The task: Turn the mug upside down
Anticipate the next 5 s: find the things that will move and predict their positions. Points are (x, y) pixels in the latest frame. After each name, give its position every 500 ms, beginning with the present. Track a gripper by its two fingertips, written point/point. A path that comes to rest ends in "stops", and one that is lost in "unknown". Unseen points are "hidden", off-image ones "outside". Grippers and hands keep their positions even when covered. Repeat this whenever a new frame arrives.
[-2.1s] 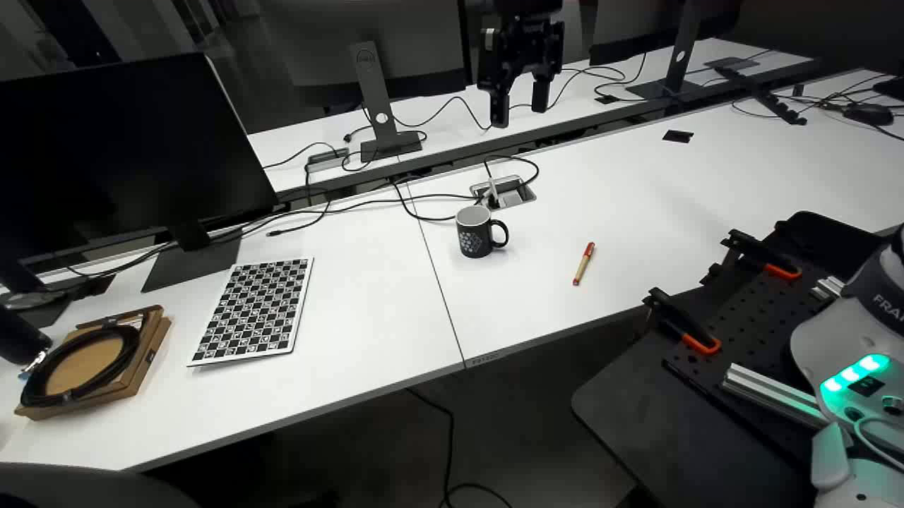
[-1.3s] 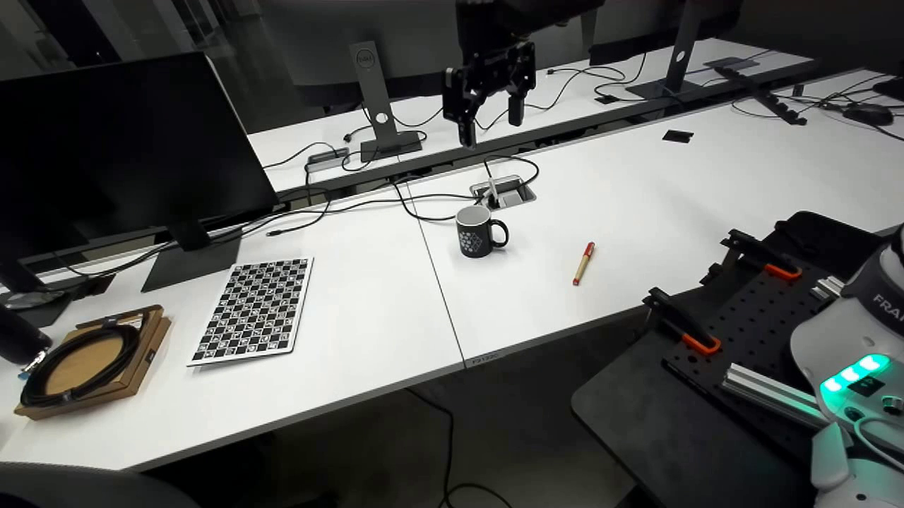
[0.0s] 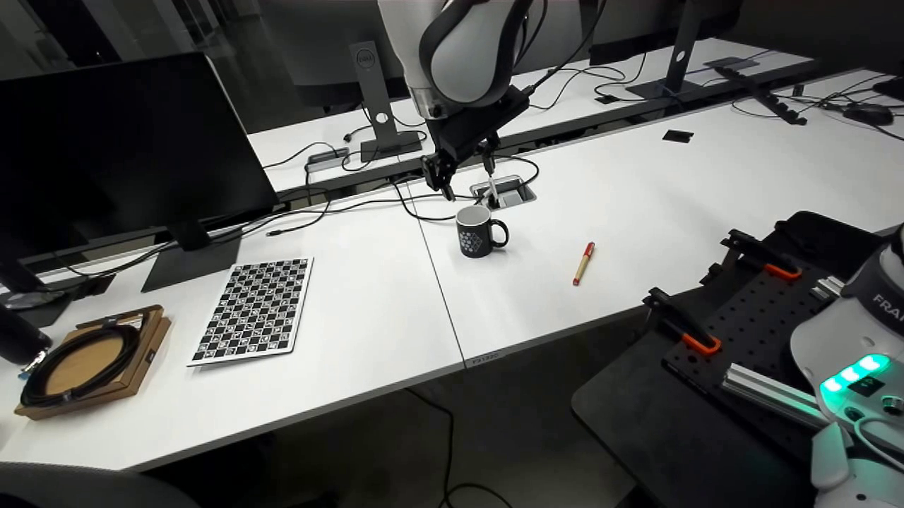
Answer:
black patterned mug: (479, 231) (479, 231) (479, 231) (479, 231) (479, 231) (479, 231) (479, 231) (478, 232) (473, 235) (460, 240) (450, 242)
gripper: (487, 171)/(452, 197) (478, 174)/(443, 198) (459, 194)/(424, 215) (470, 199)/(438, 220) (477, 210)/(445, 230) (476, 223)/(444, 241) (465, 217)/(434, 235) (462, 229)/(445, 239) (455, 234)/(452, 236) (441, 239)/(437, 240) (434, 235)/(431, 235)

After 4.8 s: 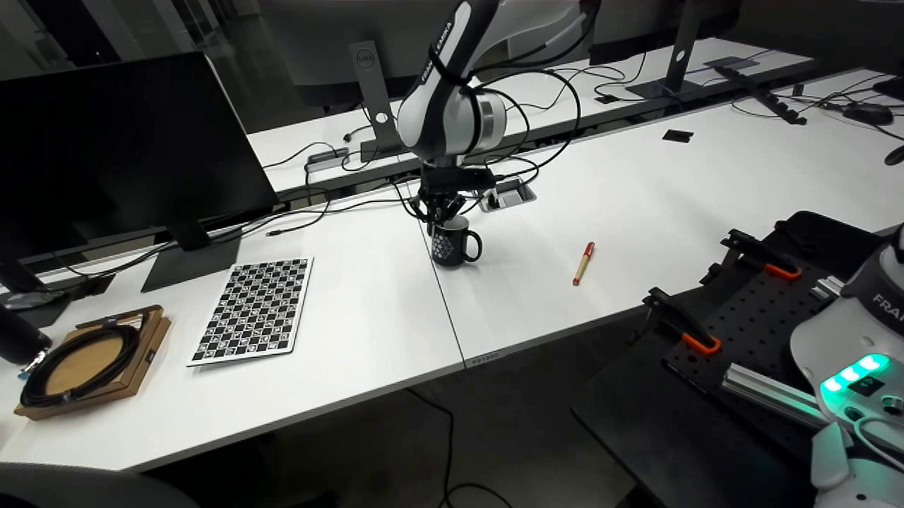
black patterned mug: (453, 241) (446, 243) (445, 243) (436, 244) (428, 246) (428, 246) (429, 246) (436, 240) stops

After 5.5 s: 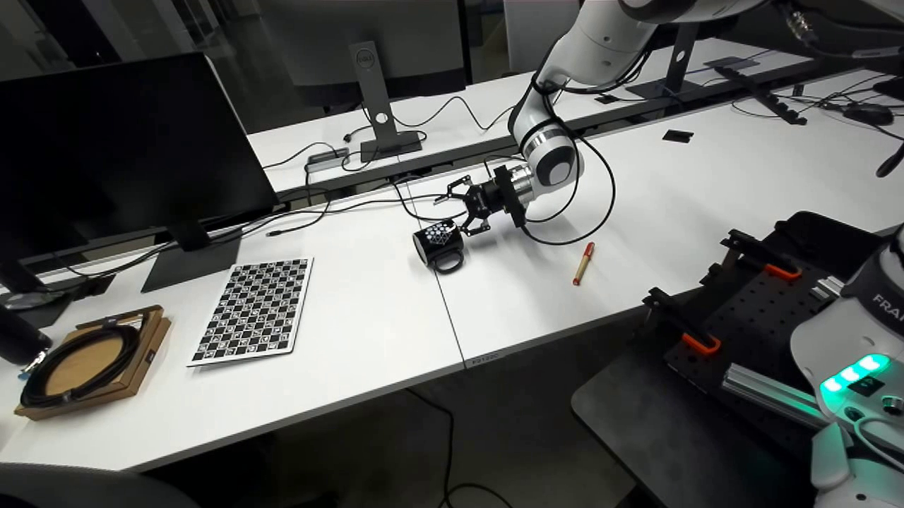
gripper: (446, 234)/(434, 208) (454, 235)/(439, 203) (462, 225)/(447, 194) (464, 212)/(449, 180) (457, 200)/(438, 169) (445, 191)/(420, 166) (443, 181)/(413, 162) (448, 196)/(414, 181) (457, 206)/(420, 201) (460, 217)/(425, 220) (448, 238)/(416, 233)

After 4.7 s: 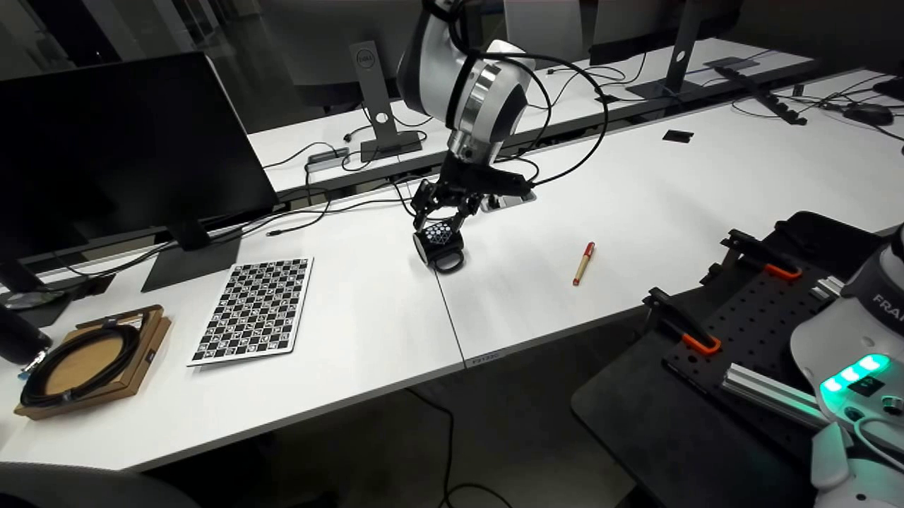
gripper: (452, 230)/(419, 231) (451, 234)/(420, 228) (451, 220)/(421, 218) (458, 213)/(426, 216) (453, 215)/(429, 218) (458, 209)/(425, 215) (458, 209)/(424, 213) (458, 204)/(426, 214) (465, 208)/(433, 221) (468, 211)/(436, 227) (455, 236)/(421, 249)

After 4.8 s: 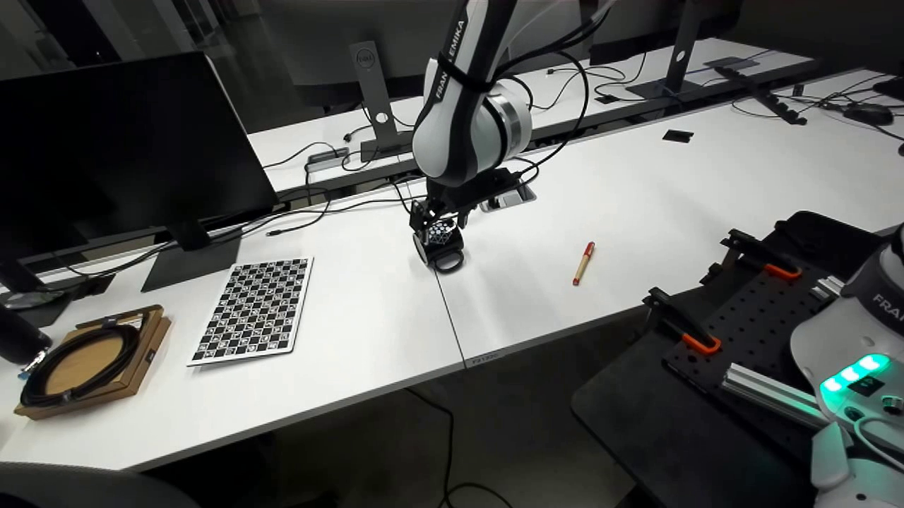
gripper: (458, 227)/(425, 241) (460, 239)/(427, 253) (460, 244)/(429, 259) (449, 247)/(419, 263) (448, 253)/(418, 268) (448, 254)/(418, 269) (452, 255)/(422, 270) (456, 255)/(427, 270) (454, 257)/(425, 272) (451, 262)/(428, 275) (444, 265)/(437, 269)

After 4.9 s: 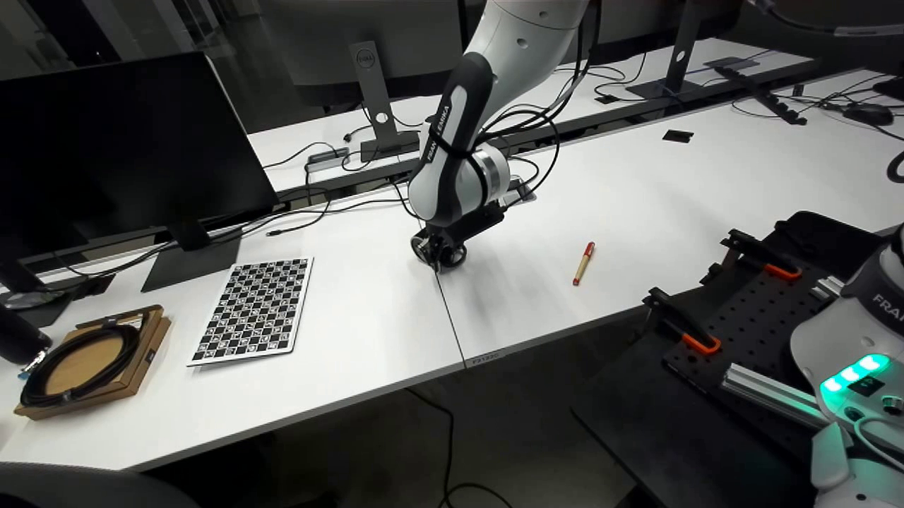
black patterned mug: (438, 241) (437, 241) (428, 243) stops
gripper: (447, 265)/(436, 271) (441, 265)/(437, 268) (430, 267)/(424, 268) (420, 259)/(414, 259) (415, 257)/(409, 256) (414, 252)/(408, 250) (414, 248)/(409, 245) (412, 248)/(407, 245) (415, 241)/(411, 237) stops

